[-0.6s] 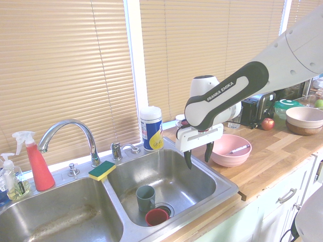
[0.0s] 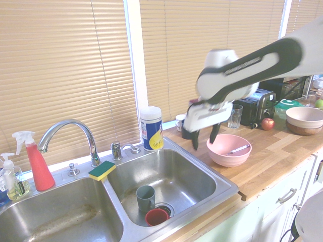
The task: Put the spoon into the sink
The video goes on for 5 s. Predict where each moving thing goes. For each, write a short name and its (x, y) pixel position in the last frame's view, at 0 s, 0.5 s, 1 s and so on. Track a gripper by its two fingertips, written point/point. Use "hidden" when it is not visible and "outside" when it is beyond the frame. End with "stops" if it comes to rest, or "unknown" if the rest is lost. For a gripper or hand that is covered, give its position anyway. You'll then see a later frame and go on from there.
metal spoon: (235, 151) (235, 151) (235, 151) (235, 151) (235, 151) (235, 151) (231, 152) (231, 150) (232, 142) (220, 140) (187, 158)
robot gripper: (196, 150)/(211, 144) (210, 149)/(223, 142) (225, 147)/(235, 140) (236, 155)/(243, 148) (236, 157)/(243, 149) (236, 157)/(240, 152) (236, 157)/(238, 154) (236, 155)/(238, 152) (236, 147)/(238, 144) (224, 145)/(226, 143) (191, 163)/(194, 161)

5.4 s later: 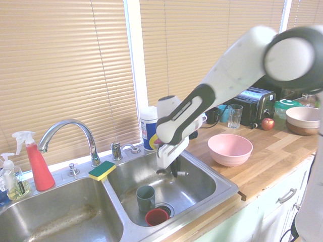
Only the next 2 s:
metal spoon: (172, 173) (166, 182) (165, 188) (167, 190) (169, 191)
robot gripper: (176, 177)/(178, 175) (170, 186)/(172, 184) (169, 192)/(171, 190) stops

